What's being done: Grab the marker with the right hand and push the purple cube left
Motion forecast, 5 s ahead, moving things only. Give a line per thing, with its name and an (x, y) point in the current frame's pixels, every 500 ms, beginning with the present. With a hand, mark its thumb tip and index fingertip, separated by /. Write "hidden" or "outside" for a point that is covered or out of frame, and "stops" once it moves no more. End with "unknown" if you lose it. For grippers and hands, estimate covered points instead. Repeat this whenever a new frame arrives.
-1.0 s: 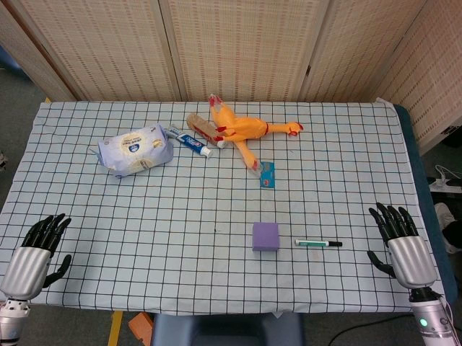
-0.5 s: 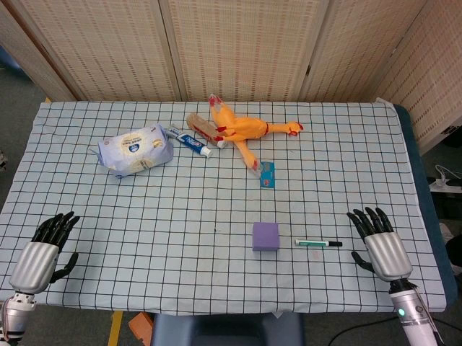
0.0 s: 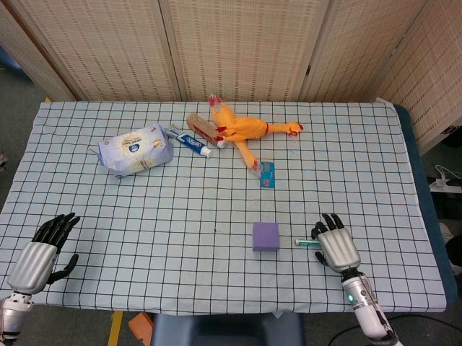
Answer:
purple cube: (266, 236) (266, 236) (266, 236) (266, 236) (266, 236) (261, 237) (230, 241) (199, 248) (173, 256) (151, 265) (144, 269)
green and white marker with black cap: (318, 244) (318, 244) (320, 245) (320, 244) (318, 240) (297, 237) (266, 237) (235, 242) (209, 246) (187, 252) (190, 247)
left robot hand: (77, 254)/(80, 217) (74, 254)/(77, 217) (75, 253)/(78, 216) (74, 253)/(77, 216) (74, 253)/(77, 216) (74, 252)/(77, 215) (73, 252)/(75, 214) (70, 250)/(71, 213) (66, 249)/(67, 211) (63, 248)/(63, 210) (63, 248)/(62, 210)
right robot hand: (316, 252)/(313, 234) (309, 247)/(305, 233) (311, 246)/(308, 233) (312, 245)/(309, 233) (311, 241)/(308, 229) (289, 239)/(284, 226) (260, 240)/(253, 227) (227, 245)/(220, 232) (200, 250)/(192, 237) (177, 256)/(169, 244) (179, 251)/(173, 238)

